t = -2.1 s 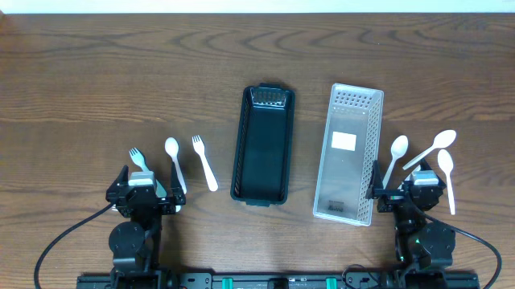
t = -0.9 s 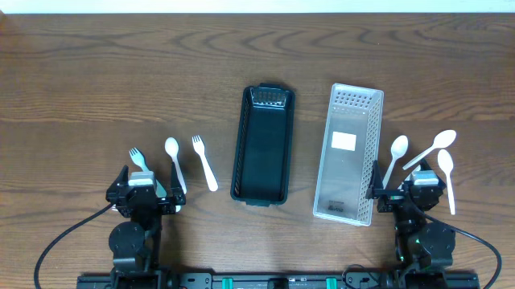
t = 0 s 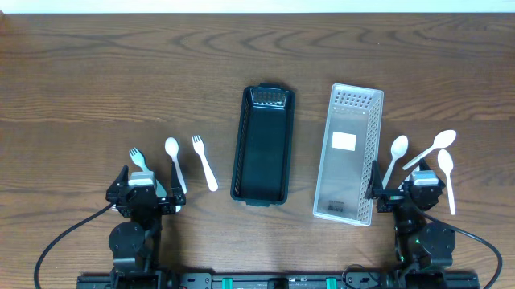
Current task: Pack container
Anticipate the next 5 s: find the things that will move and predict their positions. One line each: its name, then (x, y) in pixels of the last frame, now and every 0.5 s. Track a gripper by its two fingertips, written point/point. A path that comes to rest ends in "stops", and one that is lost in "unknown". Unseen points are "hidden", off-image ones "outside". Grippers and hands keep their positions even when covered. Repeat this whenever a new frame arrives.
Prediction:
clear perforated basket: (348, 154) (348, 154) (348, 154) (348, 154) (342, 153) (331, 151) (322, 149) (313, 149) (307, 149) stops
black basket: (263, 144) (263, 144) (263, 144) (263, 144) (263, 144) (263, 144) (262, 145) (257, 145) (251, 146) stops
robot's right gripper: (375, 163)/(419, 161) (368, 164)/(409, 160) (373, 150)/(416, 150) (396, 155)/(409, 158) (370, 161)/(383, 163) (362, 145)/(374, 148) (347, 136)/(363, 137) (341, 136)/(359, 137) (333, 138)/(356, 138) (390, 134)/(428, 152) (376, 151)/(410, 169)

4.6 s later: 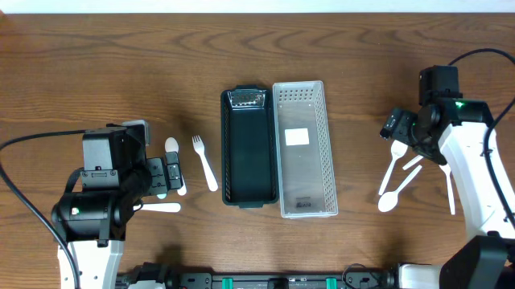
white plastic spoon: (394, 162) (394, 162) (393, 162) (390, 162) (384, 160) (363, 152) (339, 143) (318, 137) (309, 146) (304, 152) (304, 152)
robot's right gripper: (391, 132)/(428, 151) (375, 150)/(408, 168) (367, 152)/(399, 169) (375, 156)/(391, 164) (381, 159)/(385, 161) (381, 157)/(382, 157) (362, 135)/(362, 135) (313, 141)/(313, 141) (302, 142)/(320, 139) (410, 104)/(446, 128) (425, 130)/(454, 156)

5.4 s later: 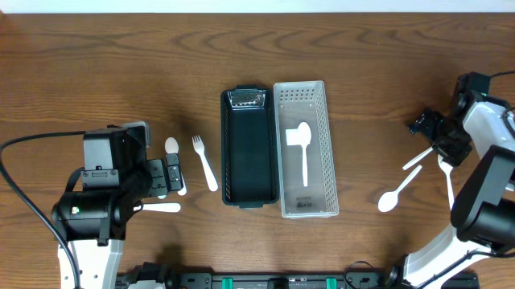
white plastic spoon: (431, 149) (431, 149) (431, 149) (427, 147) (425, 143) (345, 120) (307, 140) (298, 149) stops
robot's right gripper: (415, 134)/(443, 159) (411, 138)/(438, 161) (417, 143)/(432, 156) (423, 148)/(425, 150) (423, 143)/(423, 143) (348, 114)/(348, 114) (302, 142)/(306, 142) (305, 130)/(328, 129) (412, 129)/(443, 164) (393, 160)/(418, 191) (383, 169)/(409, 197)

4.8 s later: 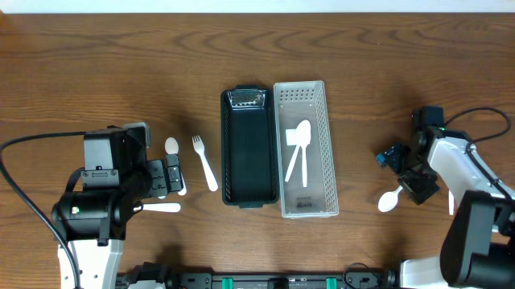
white plastic spoon: (398, 190) (398, 190) (392, 186) (390, 184) (352, 152) (309, 126) (291, 150) stops
robot's right gripper: (386, 167)/(411, 196) (382, 169)/(406, 195) (388, 177)/(396, 185) (392, 181)/(392, 181) (379, 146)/(379, 146) (304, 122)/(305, 122) (304, 136)/(318, 134) (440, 118)/(469, 137) (433, 163)/(467, 182) (426, 166)/(458, 183) (428, 168)/(453, 182)

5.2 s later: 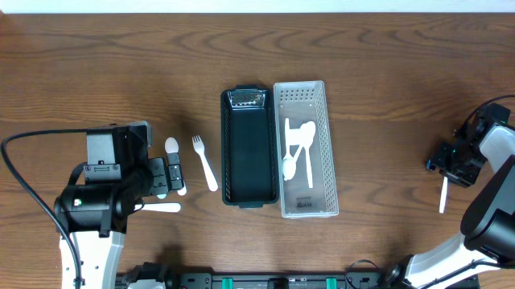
white plastic spoon: (446, 178) (443, 176) (440, 174) (430, 173) (362, 136) (316, 121) (302, 139) (297, 146) stops
robot's left gripper: (134, 169)/(178, 165) (134, 169)/(178, 165) (134, 169)/(178, 165) (134, 169)/(178, 165) (134, 169)/(178, 165) (134, 169)/(178, 165) (134, 169)/(178, 165) (130, 155)/(174, 146) (144, 139)/(182, 129) (147, 147)/(182, 138) (151, 155)/(185, 147)
robot's right gripper: (430, 169)/(448, 179) (435, 172)/(442, 176) (437, 172)/(439, 173) (428, 172)/(428, 173) (366, 95)/(366, 95) (312, 127)/(312, 127) (294, 118)/(327, 116) (369, 101)/(418, 107) (369, 123)/(416, 129) (367, 128)/(413, 132) (367, 128)/(413, 132)

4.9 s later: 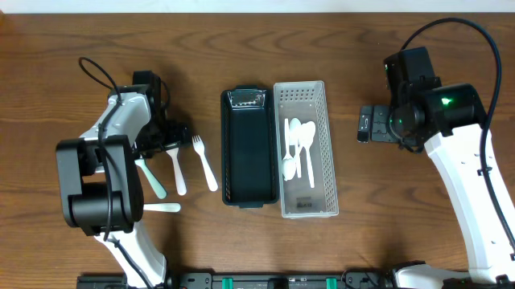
white wide-handled plastic spoon: (176, 165) (176, 165) (175, 166) (205, 159) (235, 153) (255, 150) (260, 155) stops
robot's left gripper: (150, 155)/(185, 147) (157, 154)/(181, 148) (163, 152)/(174, 150) (163, 157)/(174, 155) (210, 109)/(223, 109) (247, 134)/(258, 135) (231, 126)/(259, 128) (141, 98)/(178, 88) (167, 143)/(197, 132) (181, 150)/(211, 141) (182, 153)/(208, 145)

